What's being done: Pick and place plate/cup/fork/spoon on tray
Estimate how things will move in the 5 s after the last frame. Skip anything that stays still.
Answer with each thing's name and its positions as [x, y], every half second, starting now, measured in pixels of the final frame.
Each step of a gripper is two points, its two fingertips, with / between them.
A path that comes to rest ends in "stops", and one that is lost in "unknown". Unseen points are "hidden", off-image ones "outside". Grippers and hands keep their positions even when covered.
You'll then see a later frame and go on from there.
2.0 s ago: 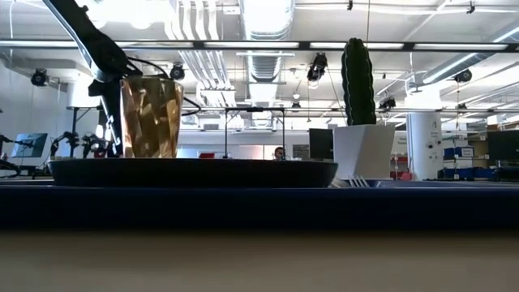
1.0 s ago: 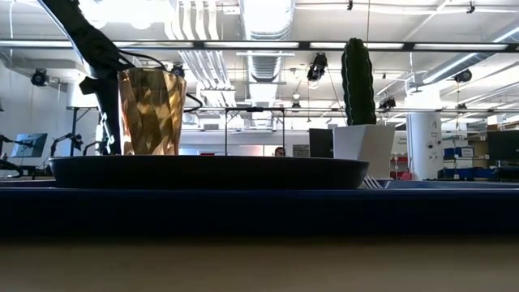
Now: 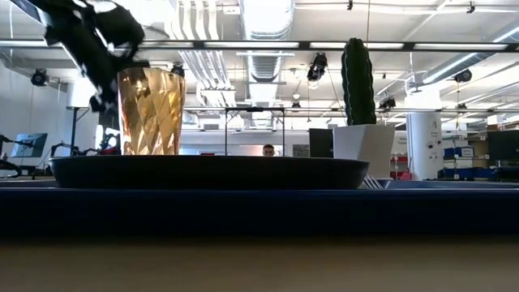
robot's left gripper: [144, 128]/[144, 128] [137, 0]/[137, 0] outside outside outside outside outside outside outside outside outside
robot's right gripper: outside [315, 11]/[315, 11] [425, 97]/[425, 97] [296, 67]/[296, 67] [269, 65]/[269, 65] [290, 10]/[290, 10] outside outside outside outside outside

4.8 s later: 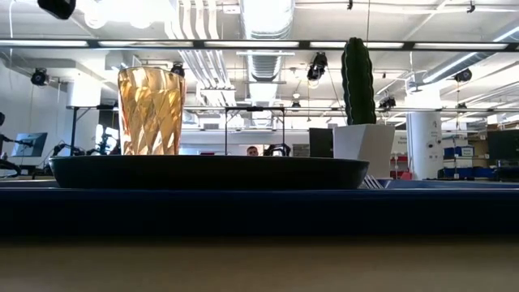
robot's left gripper: outside outside outside [132, 15]/[132, 15] [127, 11]/[127, 11] [116, 14]/[116, 14] [110, 13]/[110, 13] [110, 14]/[110, 14] [110, 14]/[110, 14] [115, 19]/[115, 19] [118, 20]/[118, 20]
robot's right gripper: outside outside outside outside outside outside [461, 11]/[461, 11] [499, 25]/[499, 25] [492, 45]/[492, 45] [436, 67]/[436, 67] [429, 51]/[429, 51]

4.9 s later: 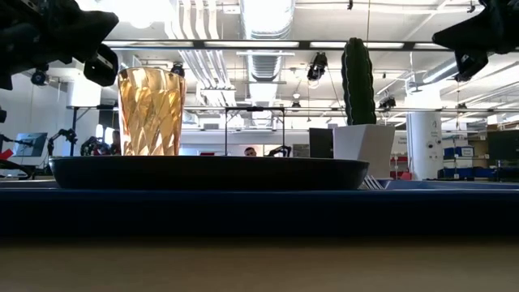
robot's left gripper: [118, 20]/[118, 20] [118, 21]/[118, 21] [119, 30]/[119, 30] [131, 63]/[131, 63] [134, 67]/[134, 67] stops
robot's right gripper: [431, 57]/[431, 57] [429, 51]/[429, 51] [428, 73]/[428, 73] [423, 88]/[423, 88] [415, 93]/[415, 93] [415, 93]/[415, 93] [415, 93]/[415, 93] [416, 104]/[416, 104] [415, 113]/[415, 113] [410, 73]/[410, 73] [416, 88]/[416, 88]

